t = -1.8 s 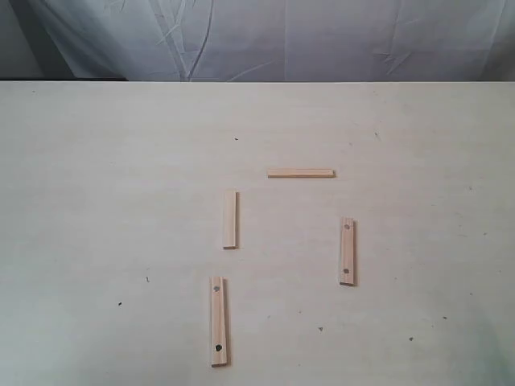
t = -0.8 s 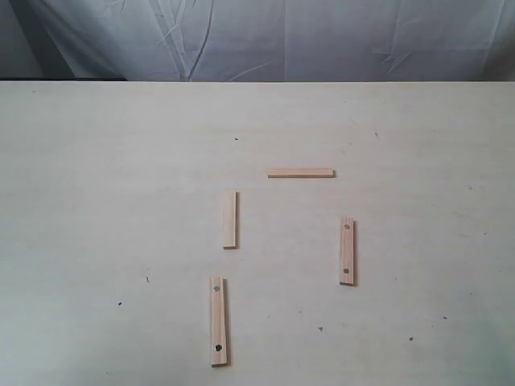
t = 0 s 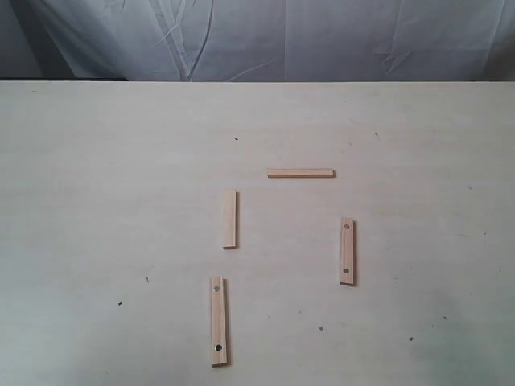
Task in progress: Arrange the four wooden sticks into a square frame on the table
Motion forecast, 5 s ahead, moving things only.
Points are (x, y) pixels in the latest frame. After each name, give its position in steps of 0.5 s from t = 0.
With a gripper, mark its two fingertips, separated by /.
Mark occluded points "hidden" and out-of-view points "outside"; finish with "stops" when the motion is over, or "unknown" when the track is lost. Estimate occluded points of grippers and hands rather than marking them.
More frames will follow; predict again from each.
short wooden stick with two dots: (347, 251) (347, 251) (347, 251) (347, 251) (347, 251) (342, 225) (336, 207) (329, 189) (326, 191) stops
robot's right gripper: outside (485, 189)/(485, 189) (364, 224)/(364, 224) (334, 246)/(361, 247) (328, 252)/(362, 256) (335, 235)/(352, 236) (324, 184)/(339, 184) (322, 192)/(336, 192) (315, 192)/(335, 193) (351, 167)/(355, 168) (390, 184)/(390, 185)

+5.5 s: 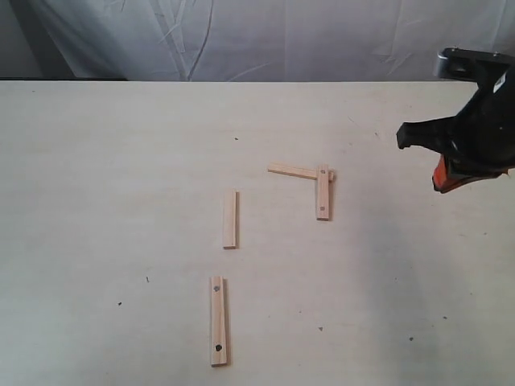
plain wooden stick: (230, 220) (230, 220) (230, 220) (230, 220) (230, 220) (229, 219) (228, 219) (252, 199) (268, 187) stops
robot's left gripper: outside outside outside (46, 120)/(47, 120) (209, 174)/(209, 174) (213, 202)/(242, 209) (221, 227)/(238, 231) (261, 176)/(275, 178) (264, 196)/(277, 198) (245, 185)/(271, 189) (112, 125)/(113, 125)
robot's right gripper: (435, 188)/(436, 188) (426, 198)/(426, 198) (420, 185)/(420, 185) (415, 181)/(415, 182) (412, 179)/(412, 179) (405, 176)/(406, 176) (403, 175)/(403, 175) (399, 169)/(399, 170) (398, 169)/(399, 169) (396, 166)/(397, 166) (336, 192)/(337, 192)

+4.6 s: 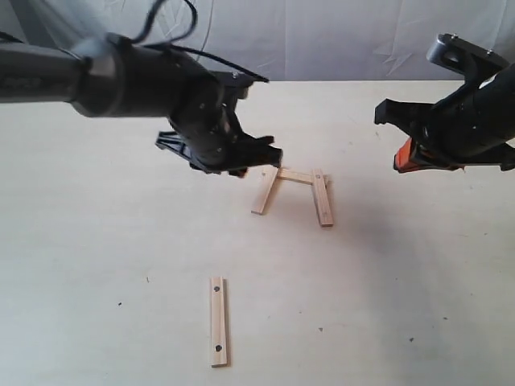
long wooden stick with two dots: (218, 322) (218, 322) (218, 322) (218, 322) (218, 322) (218, 322) (239, 284) (264, 237) (290, 199) (294, 203) (291, 204)
robot's left gripper: (228, 172)/(252, 177) (92, 106)/(93, 106) (63, 93)/(64, 93) (69, 111)/(69, 110) (71, 111)/(71, 111) (72, 110)/(72, 110) (71, 107)/(72, 107) (71, 103)/(72, 103) (73, 96)/(74, 96) (73, 89)/(73, 89) (73, 88)/(74, 88)
robot's right gripper: (396, 166)/(397, 166) (307, 205)/(313, 205) (224, 288)/(237, 283) (202, 322)/(215, 318) (195, 324)/(230, 318) (205, 324)/(239, 318) (222, 320)/(240, 316) (286, 216)/(298, 207) (290, 208)/(293, 195) (294, 212)/(296, 199) (293, 213)/(297, 200)

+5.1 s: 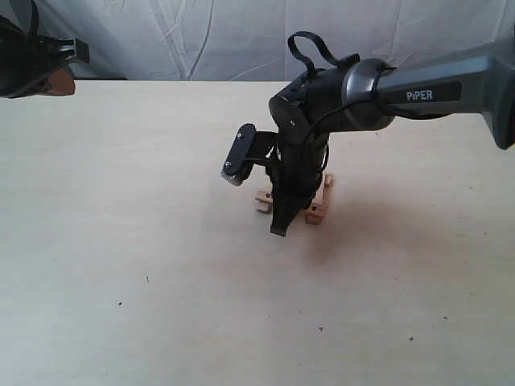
robot's left gripper: (73, 88)/(74, 88) (74, 88)/(74, 88) (76, 87)/(76, 87) (146, 112)/(147, 112) (128, 120)/(128, 120) (3, 72)/(3, 72) outside stops
robot's right gripper: (291, 212)/(295, 199) (287, 213)/(292, 200) (282, 201)/(294, 183) (322, 173)/(322, 173) (434, 157)/(434, 157) (502, 120)/(502, 120) outside outside outside outside outside

